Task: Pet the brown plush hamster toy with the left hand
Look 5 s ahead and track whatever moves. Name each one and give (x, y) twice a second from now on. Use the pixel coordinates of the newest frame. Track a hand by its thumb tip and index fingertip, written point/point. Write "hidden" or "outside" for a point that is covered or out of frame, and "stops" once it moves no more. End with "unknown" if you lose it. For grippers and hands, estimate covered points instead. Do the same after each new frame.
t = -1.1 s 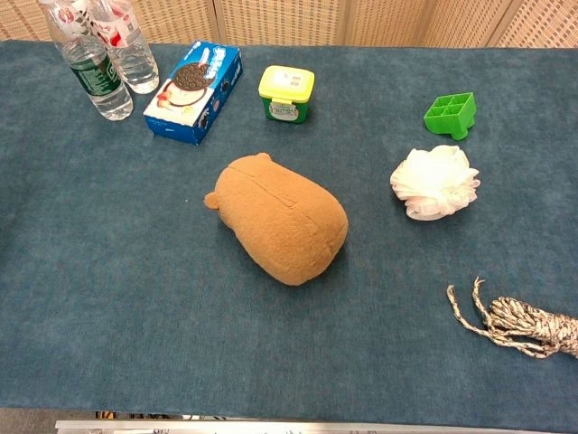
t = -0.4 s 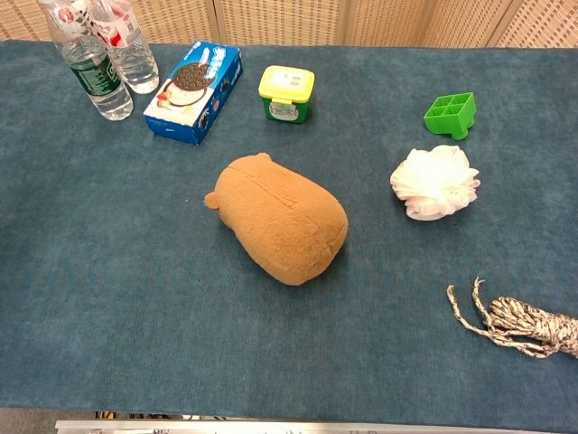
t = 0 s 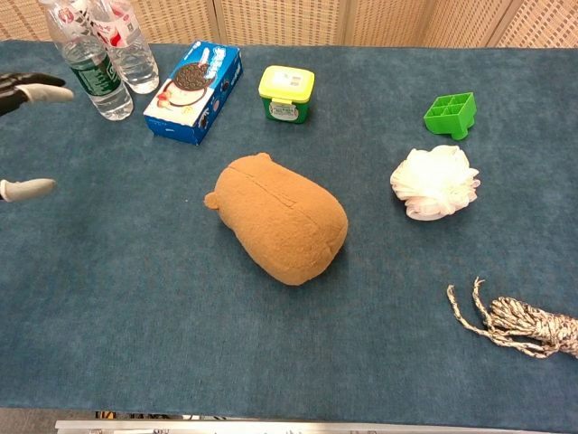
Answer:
brown plush hamster toy: (279, 218) (279, 218) (279, 218) (279, 218) (279, 218) (279, 218) (274, 215) (272, 214) (276, 215) (269, 211) (258, 201)
left robot hand: (55, 184)/(73, 95) (144, 203)/(188, 130) (207, 238)/(259, 159) (250, 268)/(304, 192) (287, 291)/(343, 220) (304, 294)/(360, 230) (298, 287)/(348, 226) (290, 278)/(341, 212) (312, 295)/(365, 228) (311, 292)/(361, 228) (290, 265)/(332, 203)

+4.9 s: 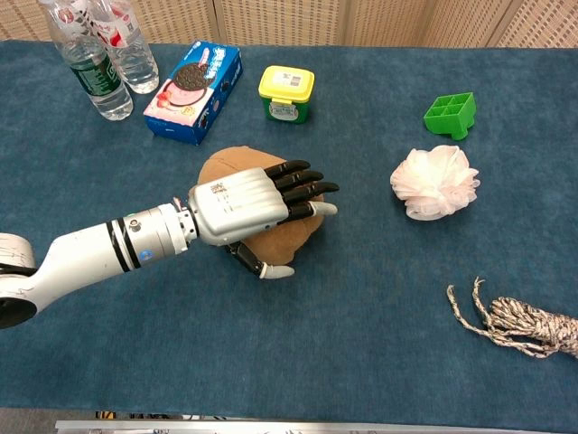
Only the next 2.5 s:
brown plush hamster toy: (260, 204) (250, 188) (254, 193) (271, 209) stops
left robot hand: (294, 271)/(337, 210) (275, 239)/(312, 174) (276, 250)/(317, 183) (272, 231)/(310, 159) (228, 191)/(256, 121) (138, 149)/(149, 80)

